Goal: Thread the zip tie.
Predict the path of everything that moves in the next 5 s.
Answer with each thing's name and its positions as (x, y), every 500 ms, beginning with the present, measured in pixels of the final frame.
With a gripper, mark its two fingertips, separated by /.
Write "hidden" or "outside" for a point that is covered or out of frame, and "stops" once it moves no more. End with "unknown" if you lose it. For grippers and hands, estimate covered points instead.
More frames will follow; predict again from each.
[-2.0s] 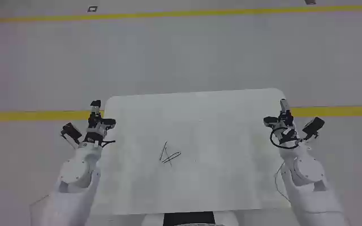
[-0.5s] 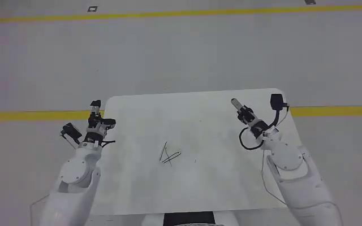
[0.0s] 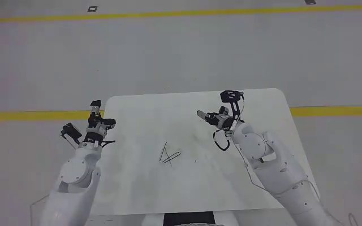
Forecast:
robot's right gripper: (196, 113)/(221, 112) (191, 115)/(216, 110) (178, 150)/(197, 126) (175, 154)/(193, 128) (165, 166)/(178, 136) (165, 166)/(179, 137) (163, 176)/(174, 146) (162, 174)/(176, 147) (164, 169)/(175, 150) (165, 165)/(178, 145) (165, 160)/(172, 147)

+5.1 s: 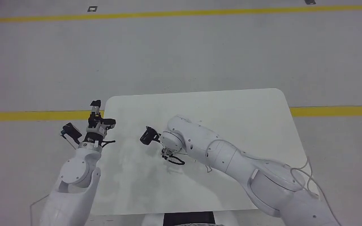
robot's right gripper: (165, 160)/(172, 148) (163, 158)/(170, 148) (167, 155)/(172, 147) (169, 155)/(174, 148) (169, 158)/(174, 149) (167, 159)/(173, 150) (169, 157)/(173, 150) (171, 153)/(171, 152) stops

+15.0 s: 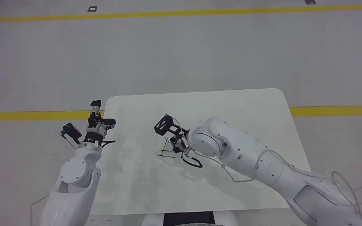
black zip tie: (173, 144) (169, 141) (171, 133) (172, 131) (173, 131) (172, 130) (170, 130) (167, 133) (163, 135) stops
robot's left gripper: (111, 120)/(97, 101) (111, 120)/(97, 101) (111, 120)/(97, 101) (111, 120)/(97, 101) (114, 120)/(101, 101) (139, 127)/(134, 112) (149, 137)/(144, 126) (151, 137)/(147, 127) (154, 134)/(150, 124) (155, 134)/(152, 123) (155, 132)/(154, 124)
robot's right gripper: (173, 146)/(173, 146) (168, 143)/(168, 143) (169, 134)/(170, 134) (171, 132)/(171, 132) (171, 132)/(171, 132) (171, 132)/(171, 132) (167, 132)/(167, 132) (164, 137)/(164, 137) stops

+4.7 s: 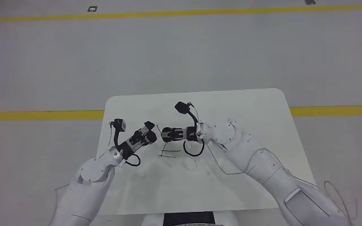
black zip tie: (163, 135) (163, 135) (163, 135) (162, 136) (161, 138) (160, 139) (159, 139) (159, 139) (159, 140) stops
robot's right gripper: (161, 136)/(161, 136) (161, 136)/(162, 136) (161, 136)/(161, 136) (160, 138)/(160, 138) (159, 139)/(159, 139) (159, 140)/(159, 140) (158, 140)/(159, 140) (158, 139)/(158, 139) (158, 141)/(158, 141) (158, 141)/(158, 141) (155, 141)/(161, 140)

